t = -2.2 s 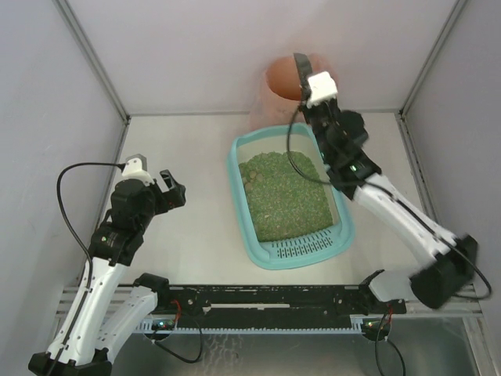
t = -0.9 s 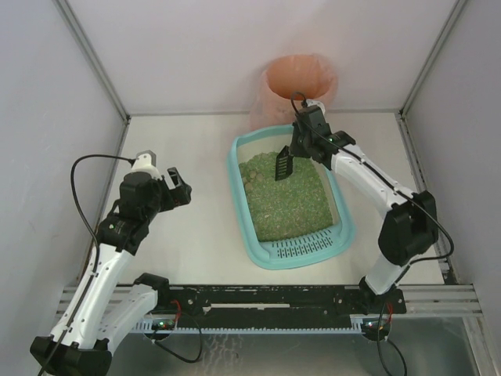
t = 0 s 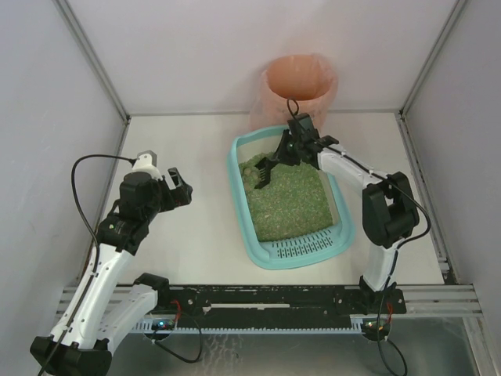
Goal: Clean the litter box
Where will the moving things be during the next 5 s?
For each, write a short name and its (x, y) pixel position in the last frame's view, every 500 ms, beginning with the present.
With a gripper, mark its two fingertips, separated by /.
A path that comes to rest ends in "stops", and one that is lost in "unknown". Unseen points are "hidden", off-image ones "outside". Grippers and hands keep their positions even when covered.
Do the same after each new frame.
black slotted litter scoop: (268, 168) (265, 173) (274, 175) (288, 177) (296, 183) (297, 185) (299, 184) (301, 183) (302, 182) (297, 181) (303, 160)
beige litter clump: (248, 172) (246, 172) (257, 172) (278, 175) (285, 180) (287, 182) (293, 180) (291, 179) (289, 177) (295, 173) (303, 152)
robot's right gripper: (273, 160)/(274, 160) (271, 166)/(273, 167) (287, 168)/(288, 169) (313, 170)/(314, 171) (320, 177)/(320, 178) (321, 183)/(321, 184) (327, 182)/(327, 183) (326, 184)/(326, 185) (320, 182)/(320, 183) (323, 177)/(324, 178) (326, 169)/(326, 170)

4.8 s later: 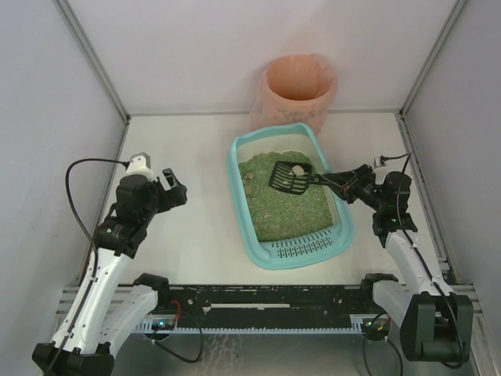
black slotted litter scoop: (299, 179) (310, 133) (327, 75) (316, 69) (304, 84) (307, 122) (295, 177) (280, 213) (264, 219) (249, 227) (257, 200)
teal litter box with green litter: (290, 197) (290, 197) (290, 197) (290, 197) (290, 197) (290, 197) (290, 197) (290, 197) (281, 199) (266, 207) (261, 210)
beige litter clump: (298, 170) (310, 124) (329, 69) hidden hidden hidden hidden hidden hidden hidden hidden
beige litter clump: (247, 190) (247, 190) (247, 190) (247, 190) (247, 190) (247, 190) (247, 190) (247, 190) (243, 189) (230, 194) (225, 196)
beige litter clump: (250, 176) (250, 176) (250, 176) (250, 176) (250, 176) (250, 176) (250, 176) (250, 176) (246, 176) (236, 180) (232, 182)
beige litter clump: (244, 181) (244, 181) (244, 181) (244, 181) (244, 181) (244, 181) (244, 181) (244, 181) (239, 182) (227, 186) (223, 188)
robot's right gripper: (322, 176)/(322, 177) (336, 132)/(336, 133) (347, 70)/(348, 72) (323, 59)/(324, 59) (307, 66)/(309, 65) (330, 92)/(333, 92) (307, 167)/(309, 167) (289, 202)/(290, 202) (269, 208)/(270, 208) (249, 217)/(250, 217) (268, 183)/(269, 184)

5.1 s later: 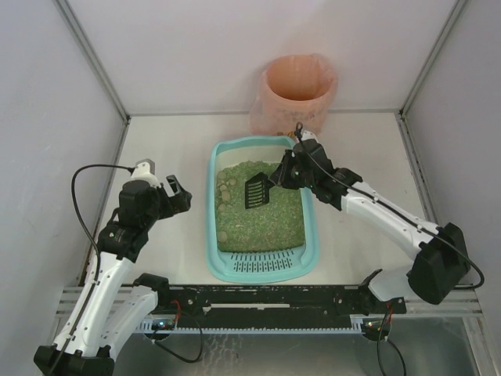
black slotted litter scoop: (262, 187) (261, 189) (238, 190) (238, 194) (243, 195) (254, 191) (270, 186) stops
beige litter clump: (225, 196) (225, 196) (220, 195) (219, 197) (222, 195) (233, 188) (253, 181) (253, 184) (256, 185) (260, 184) (258, 189)
robot's left gripper: (165, 202)/(189, 195) (168, 200)/(192, 194) (168, 200)/(191, 194) (168, 200)/(191, 194) (168, 200)/(192, 194) (168, 200)/(191, 194) (168, 200)/(191, 194) (168, 199)/(192, 193) (168, 201)/(191, 194) (166, 198)/(190, 193) (169, 192)/(195, 189)
robot's right gripper: (272, 177)/(274, 178) (268, 178)/(270, 178) (242, 181)/(243, 181) (247, 186)/(248, 187) (252, 186)/(253, 187) (270, 184)/(271, 185) (291, 183)/(292, 183) stops

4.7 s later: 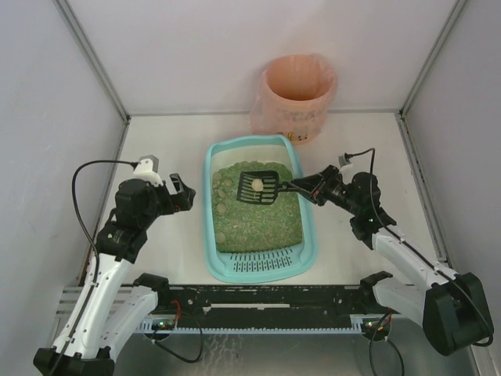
black slotted litter scoop: (267, 187) (269, 189) (267, 189) (270, 169) (296, 115) (324, 74) (314, 63) (298, 55) (281, 74) (267, 125) (265, 175)
beige litter clump: (258, 185) (259, 193) (254, 194) (253, 170) (280, 120) (308, 80) hidden hidden hidden hidden hidden
robot's left gripper: (168, 195)/(193, 191) (168, 192)/(194, 189) (167, 193)/(193, 190) (166, 193)/(192, 189) (164, 192)/(190, 189) (164, 192)/(190, 189) (164, 192)/(190, 189) (163, 192)/(189, 189) (165, 192)/(190, 189) (163, 193)/(189, 189) (157, 198)/(183, 190)
robot's right gripper: (289, 183)/(290, 184) (298, 180)/(299, 181) (289, 184)/(289, 185) (296, 170)/(296, 171) (322, 113)/(322, 114) (342, 71)/(343, 72) (313, 64)/(314, 63) (303, 60)/(305, 58) (304, 57)/(306, 56) (273, 136)/(275, 135) (270, 167)/(271, 166)

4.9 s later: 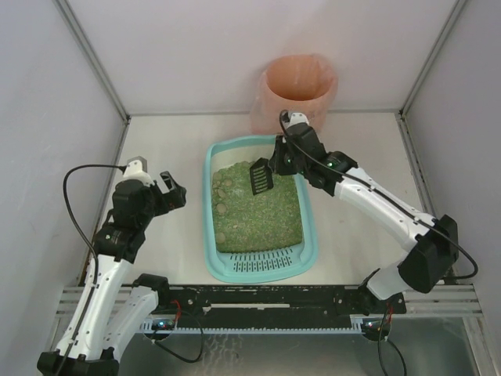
black slotted litter scoop: (266, 172) (259, 189) (248, 199) (227, 203) (225, 204) (229, 202) (243, 190) (256, 185) (257, 187) (255, 188) (254, 185)
teal litter box with green litter: (258, 209) (258, 209) (258, 209) (246, 209) stops
beige litter clump: (227, 183) (227, 183) (227, 183) (213, 184) stops
beige litter clump: (221, 193) (221, 193) (221, 193) (207, 193) stops
robot's right gripper: (271, 163)/(273, 163) (262, 182)/(264, 182) (251, 188)/(253, 188) (230, 192)/(231, 192) (233, 197)/(234, 197) (239, 189)/(240, 189) (257, 183)/(258, 184) (277, 179)/(278, 180) (281, 183)/(281, 184) (279, 184)/(279, 185) (271, 188)/(272, 188)

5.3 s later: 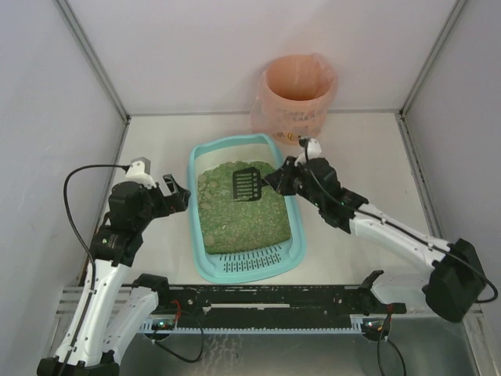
black slotted litter scoop: (253, 183) (244, 183) (232, 176) (218, 182) (218, 188) (226, 190) (247, 188) (253, 189) (249, 191) (248, 190) (245, 192)
beige litter clump: (212, 184) (212, 184) (212, 184) (205, 186) (204, 189) (213, 189) (231, 185) (237, 183) (237, 184) (233, 187) (225, 191)
beige litter clump: (207, 195) (207, 195) (207, 195) (204, 198) (204, 201) (211, 202) (229, 199) (234, 199) (234, 201) (233, 199) (229, 202)
robot's right gripper: (266, 177)/(268, 177) (251, 171)/(252, 171) (237, 163)/(238, 163) (225, 173)/(226, 174) (227, 178)/(228, 179) (239, 180)/(240, 180) (264, 180)/(264, 181) (278, 181)/(279, 182) (273, 184)/(274, 185) (267, 183)/(267, 184) (272, 184)/(272, 185)

